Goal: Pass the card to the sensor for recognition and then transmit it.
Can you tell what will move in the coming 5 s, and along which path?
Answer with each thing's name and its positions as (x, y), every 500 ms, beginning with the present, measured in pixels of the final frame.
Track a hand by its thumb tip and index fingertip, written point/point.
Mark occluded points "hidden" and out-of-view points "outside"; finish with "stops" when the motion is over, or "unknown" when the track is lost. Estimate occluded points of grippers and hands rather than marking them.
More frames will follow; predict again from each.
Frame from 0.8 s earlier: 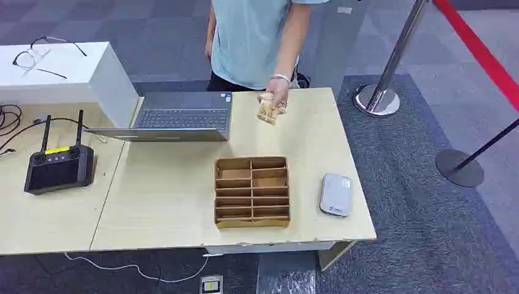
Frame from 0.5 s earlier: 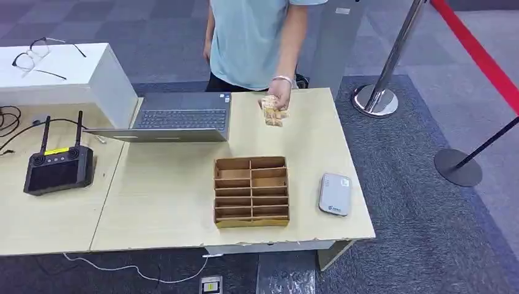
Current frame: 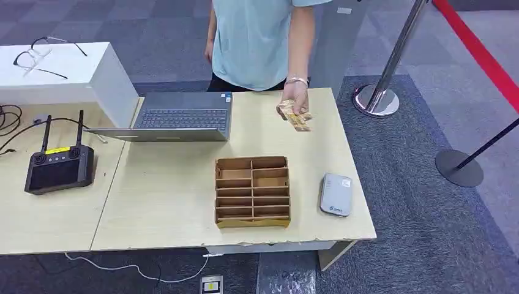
yellow patterned card: (296, 118) (304, 113) (305, 117) (305, 120) (306, 145) (309, 153) (309, 159) (306, 166) (307, 175) (304, 176) (304, 178)
five-fingered robot hand: outside (487, 179)/(518, 154) (423, 186)/(450, 150) (359, 193)/(381, 146) (307, 199)/(325, 145) (308, 199)/(325, 148) (310, 195)/(321, 157) (312, 190)/(314, 171) (312, 191)/(313, 177) (312, 189)/(312, 180) (314, 187)/(313, 182)
human hand on the right: (296, 113)/(281, 113) (307, 110)/(290, 110) (307, 113)/(291, 112) (308, 116)/(293, 114) (308, 138)/(291, 134) (311, 147)/(292, 141) (311, 153)/(291, 146) (308, 158)/(289, 152) (304, 163)/(287, 160) (295, 157)/(282, 157) (282, 144)/(275, 148)

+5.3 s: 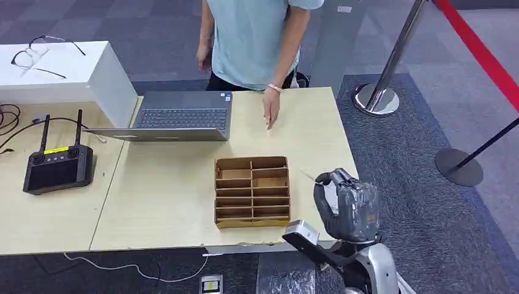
yellow patterned card: (311, 179) (331, 170) (340, 173) (346, 179) (346, 183) (344, 187) (336, 190) (324, 191) (319, 176) (323, 153) (316, 136)
five-fingered robot hand: (318, 186)/(316, 180) (336, 176)/(335, 171) (344, 177)/(344, 172) (349, 182)/(349, 176) (349, 188)/(349, 181) (347, 193)/(348, 186) (336, 199)/(338, 191) (324, 200)/(325, 192) (322, 183)/(322, 176) (331, 161)/(331, 154) (326, 146)/(327, 140)
human hand on the right: (266, 119)/(268, 128) (248, 130)/(256, 137) (245, 132)/(253, 139) stops
human hand on the left: (200, 64)/(204, 70) (156, 86)/(148, 88) (146, 92)/(137, 94) stops

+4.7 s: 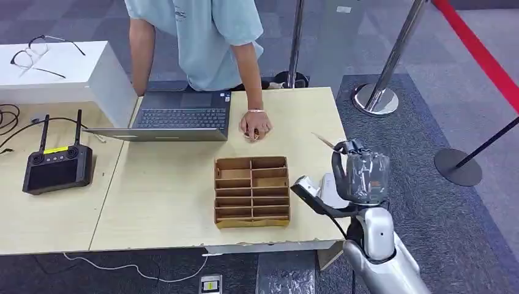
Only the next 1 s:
yellow patterned card: (327, 144) (309, 131) (292, 119)
five-fingered robot hand: (336, 153)/(337, 147) (320, 141)/(321, 135) (305, 129)/(306, 123)

